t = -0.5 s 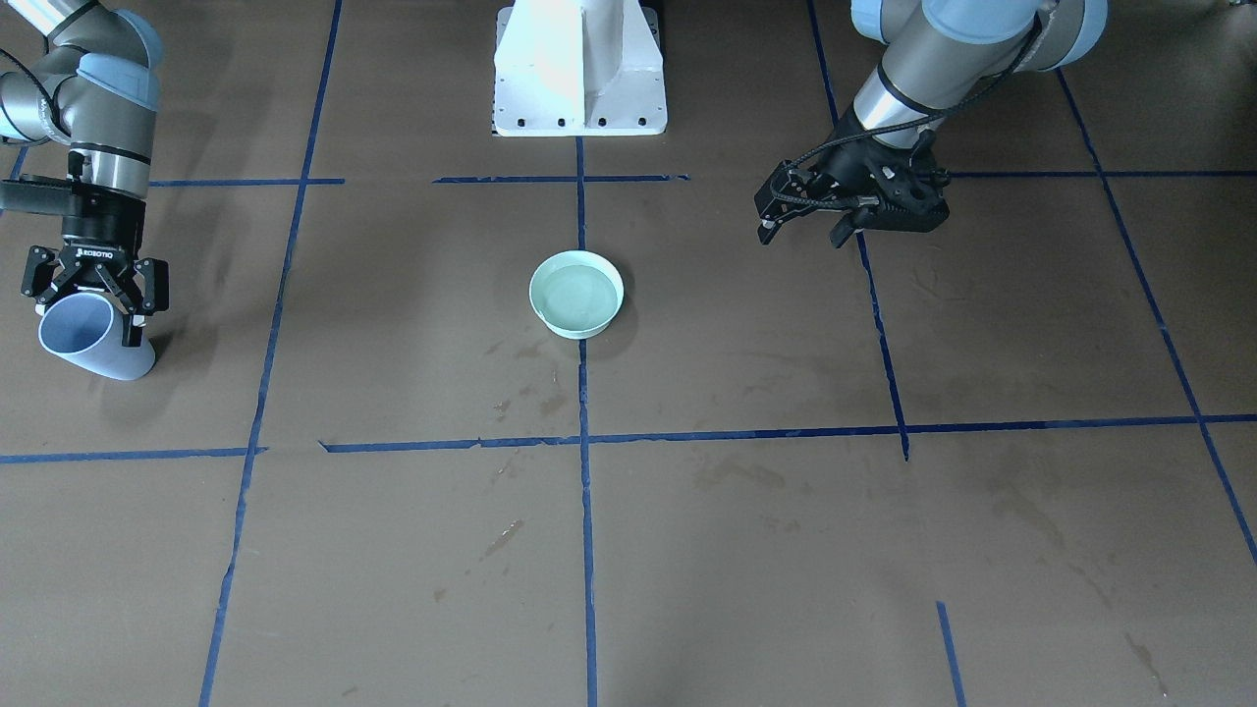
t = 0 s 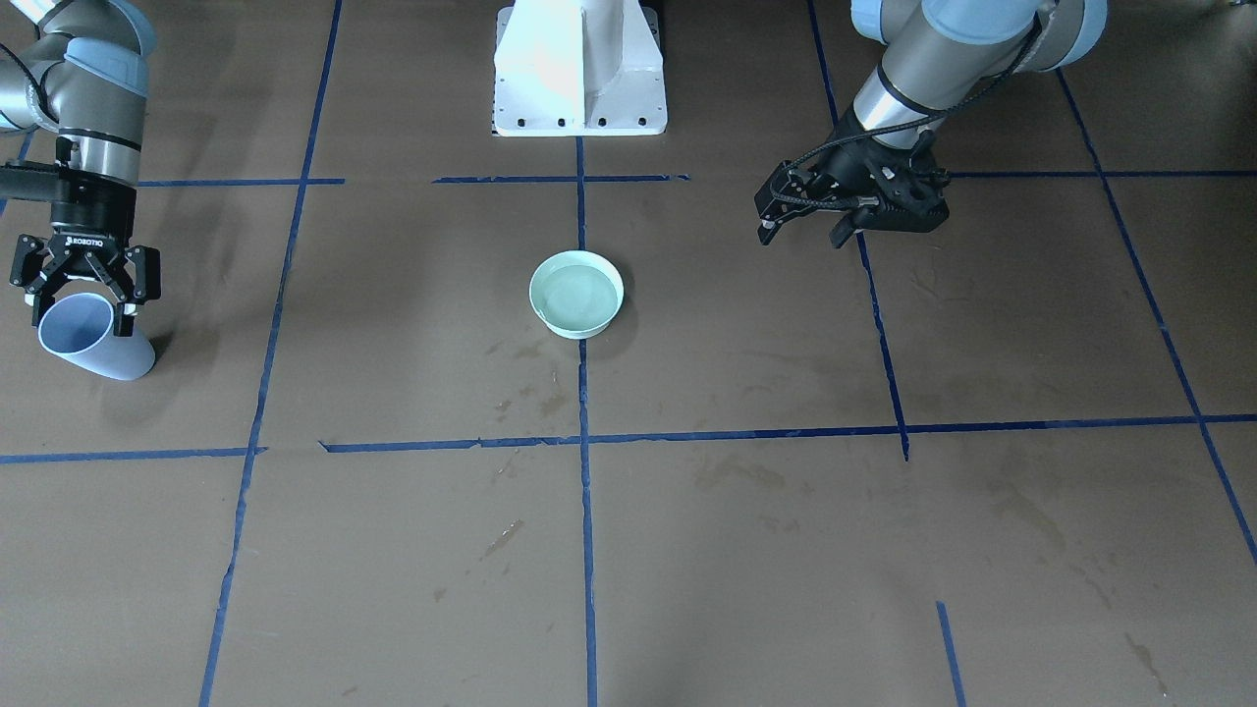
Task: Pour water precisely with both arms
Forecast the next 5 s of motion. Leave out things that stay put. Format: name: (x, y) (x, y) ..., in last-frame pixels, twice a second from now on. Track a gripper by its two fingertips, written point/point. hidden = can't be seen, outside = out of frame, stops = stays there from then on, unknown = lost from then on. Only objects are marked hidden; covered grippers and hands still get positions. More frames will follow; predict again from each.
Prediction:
pale green bowl: (575, 295) (575, 295) (575, 295) (575, 295) (575, 295) (575, 295) (575, 295) (587, 297) (598, 299) (662, 296) (760, 291)
robot's left gripper: (829, 244)/(763, 241) (829, 246)/(763, 243) (818, 250)/(752, 248) (746, 254)/(679, 256) (680, 267)/(614, 273) (653, 270)/(598, 276) (635, 276)/(600, 280) (624, 279)/(604, 281) (625, 290)/(624, 290) (702, 287)/(701, 287) (811, 290)/(809, 290)
robot's right gripper: (119, 330)/(43, 323) (116, 315)/(35, 311) (103, 315)/(18, 311) (66, 326)/outside (18, 328)/outside outside outside outside outside outside outside

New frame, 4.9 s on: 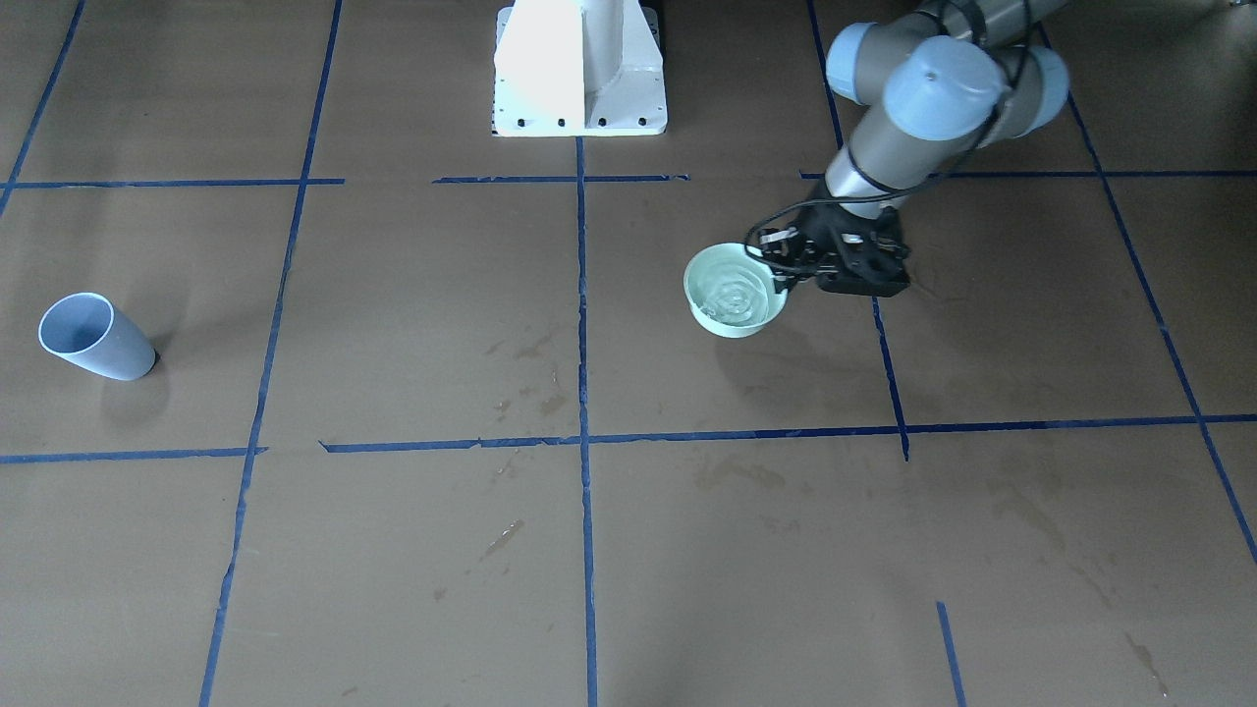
pale green bowl: (735, 291) (834, 293) (933, 295) (1004, 297) stops
robot's left gripper: (780, 289)/(778, 289) (895, 293)/(893, 292) (993, 300)/(991, 299) (1045, 307)/(1044, 307) (1051, 309)/(1050, 309) (1060, 306)/(1055, 304) (1090, 311)/(1060, 303) (1209, 319)/(1148, 303) outside outside outside

